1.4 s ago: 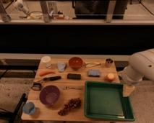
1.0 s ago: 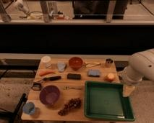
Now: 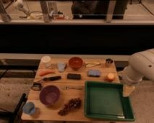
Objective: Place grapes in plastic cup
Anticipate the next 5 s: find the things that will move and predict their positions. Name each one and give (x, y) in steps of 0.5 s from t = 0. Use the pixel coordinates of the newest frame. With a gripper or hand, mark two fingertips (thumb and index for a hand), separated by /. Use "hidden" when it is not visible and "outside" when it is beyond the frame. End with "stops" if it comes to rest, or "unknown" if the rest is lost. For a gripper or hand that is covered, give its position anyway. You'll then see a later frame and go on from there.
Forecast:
robot's right gripper: (125, 94)/(118, 74) (125, 94)/(118, 74) (125, 94)/(118, 75) (123, 98)/(114, 78) (122, 103)/(112, 82) (121, 107)/(109, 86) (119, 112)/(107, 90) (116, 118)/(102, 95) (110, 122)/(96, 100) outside/(90, 102) outside/(87, 105)

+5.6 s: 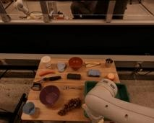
human hand on the left: outside outside (58, 9)/(56, 10) (51, 11)/(48, 12) (51, 9)/(48, 10) stops
robot's right gripper: outside/(84, 106) (92, 119)/(80, 99) (82, 115)/(71, 97) (76, 117)/(65, 100) (73, 112)/(62, 96) (72, 112)/(62, 97) (72, 112)/(62, 97) (72, 113)/(62, 98) (71, 114)/(61, 99) (71, 115)/(61, 100) (71, 115)/(62, 100)

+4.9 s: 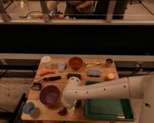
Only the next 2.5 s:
human hand on the left: (52, 9)/(49, 10) (50, 5)/(47, 6) outside outside outside outside
human hand on the right: (76, 8)/(80, 12) (75, 4)/(78, 7) outside outside (88, 7)/(91, 10) (89, 11)/(92, 13)
robot's right gripper: (71, 115)/(62, 101) (72, 114)/(62, 99) (73, 113)/(64, 99) (71, 107)/(68, 102) (71, 105)/(70, 104) (69, 104)/(68, 103)

